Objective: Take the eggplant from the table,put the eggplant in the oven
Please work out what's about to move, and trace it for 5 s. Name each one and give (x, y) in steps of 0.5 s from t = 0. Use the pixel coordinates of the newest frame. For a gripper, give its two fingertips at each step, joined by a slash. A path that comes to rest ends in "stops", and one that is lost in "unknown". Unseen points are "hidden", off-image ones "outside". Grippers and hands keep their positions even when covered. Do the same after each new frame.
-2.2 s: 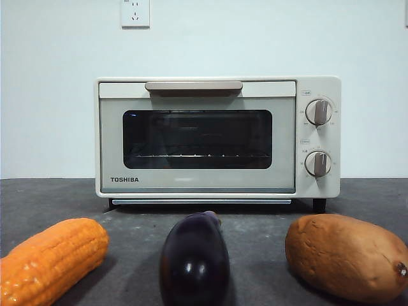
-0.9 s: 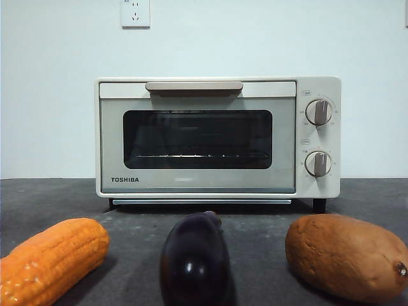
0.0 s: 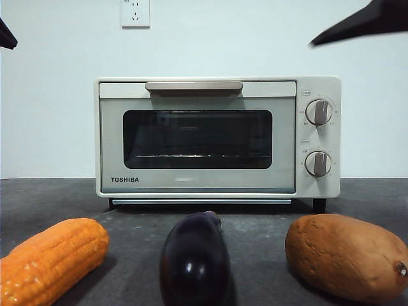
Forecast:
purple eggplant: (194, 260) (194, 260) (209, 229) (234, 177) hidden hidden hidden hidden hidden (220, 91) (215, 135)
oven door with glass window: (198, 137) (198, 137) (198, 137) (198, 137) (198, 137) (198, 137) (195, 171) (193, 202) stops
left gripper: (13, 48)/(17, 43) (13, 48)/(17, 43) (13, 51)/(17, 46) (51, 51)/(55, 46) (142, 47)/(145, 43) (179, 83)/(183, 80) (166, 105)/(172, 103) (141, 104)/(147, 101) (83, 99)/(89, 95) (6, 134)/(13, 128) (11, 126)/(18, 120)
right gripper: (284, 0)/(310, 45) (188, 133)/(252, 167) (165, 225)/(230, 224) (175, 193)/(226, 188) outside outside outside outside outside (205, 96)/(198, 108) (210, 135)/(204, 149)

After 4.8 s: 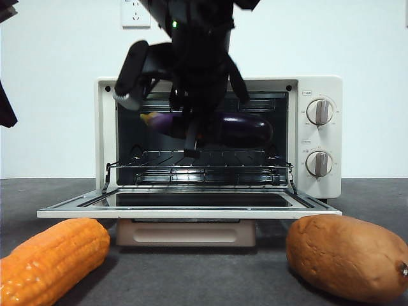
purple eggplant: (212, 129) (219, 144) (216, 147) (215, 147) (215, 147) (215, 147) (215, 146) (214, 141) (213, 133) (212, 137) (212, 140)
oven door with glass window: (193, 205) (193, 205) (193, 205) (193, 205) (193, 205) (193, 205) (193, 204) (194, 188) (196, 154) (198, 137) (198, 137)
left gripper: (10, 127)/(17, 121) (13, 126)/(19, 119) (13, 126)/(19, 119) (14, 134)/(20, 129) (30, 189)/(37, 184) (39, 232)/(46, 225) (50, 235)/(56, 227) (68, 214)/(72, 208) (95, 162)/(99, 156) (112, 103)/(116, 98) (83, 81)/(86, 76)
right gripper: (208, 131)/(203, 145) (213, 143)/(207, 158) (202, 141)/(194, 160) (189, 135)/(180, 155) (180, 54)/(174, 69) outside outside outside outside outside (383, 82)/(390, 88)

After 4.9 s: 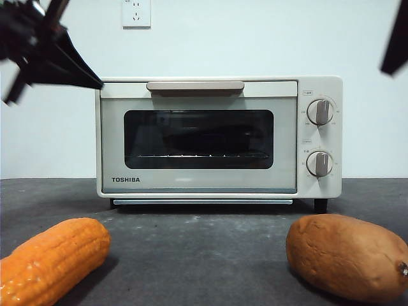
left gripper: (101, 89)/(104, 84) (39, 62)/(43, 56) outside outside outside outside outside outside outside outside outside
right gripper: (381, 70)/(390, 75) (386, 112)/(392, 119) (396, 139)/(400, 146) (395, 138)/(400, 145) (395, 138)/(400, 145) outside outside outside outside outside outside

